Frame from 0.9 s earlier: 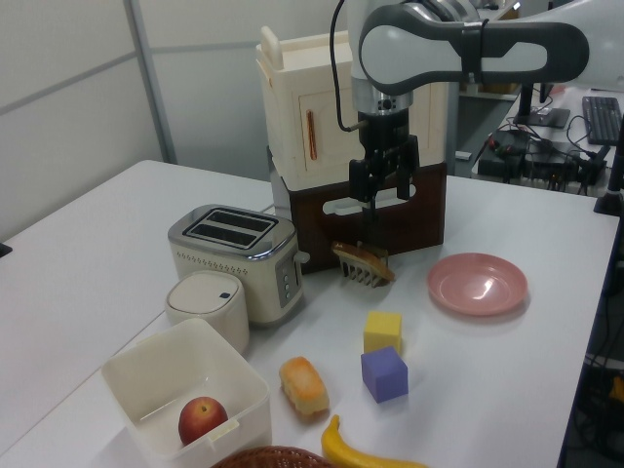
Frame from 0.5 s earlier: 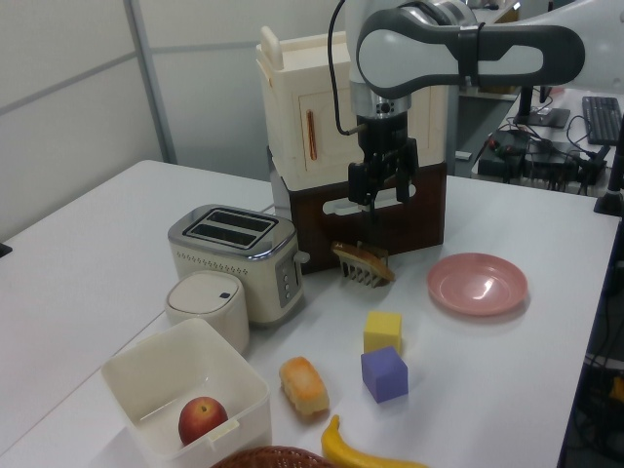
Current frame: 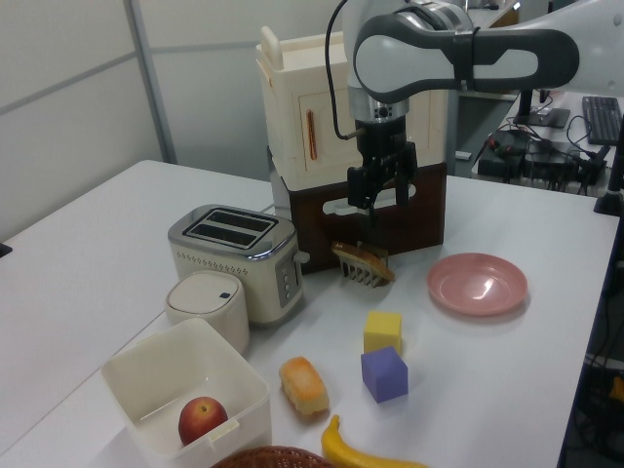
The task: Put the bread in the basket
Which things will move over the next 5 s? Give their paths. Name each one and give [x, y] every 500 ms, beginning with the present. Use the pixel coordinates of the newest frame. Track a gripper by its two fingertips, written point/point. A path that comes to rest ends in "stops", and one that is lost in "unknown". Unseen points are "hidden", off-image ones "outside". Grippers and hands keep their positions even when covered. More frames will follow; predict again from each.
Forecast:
golden bread roll: [304, 386] [304, 386] [304, 386] [304, 386] [304, 386] [304, 386] [304, 386] [301, 387] [303, 386] [315, 342] [302, 361]
gripper: [402, 206]/[370, 226] [402, 207]/[370, 227] [403, 206]/[374, 226] [409, 205]/[379, 225] [415, 215]/[389, 235] [384, 262]/[343, 285] [349, 327]/[304, 348] [333, 355]/[289, 374] [320, 371]/[283, 386] [318, 341]/[308, 345] [300, 354]/[293, 357]

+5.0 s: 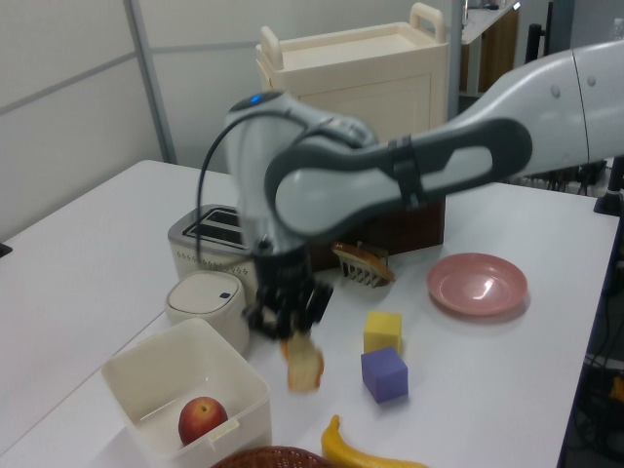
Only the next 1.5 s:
golden bread roll: [302, 361] [281, 455] hidden hidden
gripper: [300, 353]/[293, 356] [289, 450]/[266, 462] [320, 413]/[266, 452] [374, 276]/[337, 309]

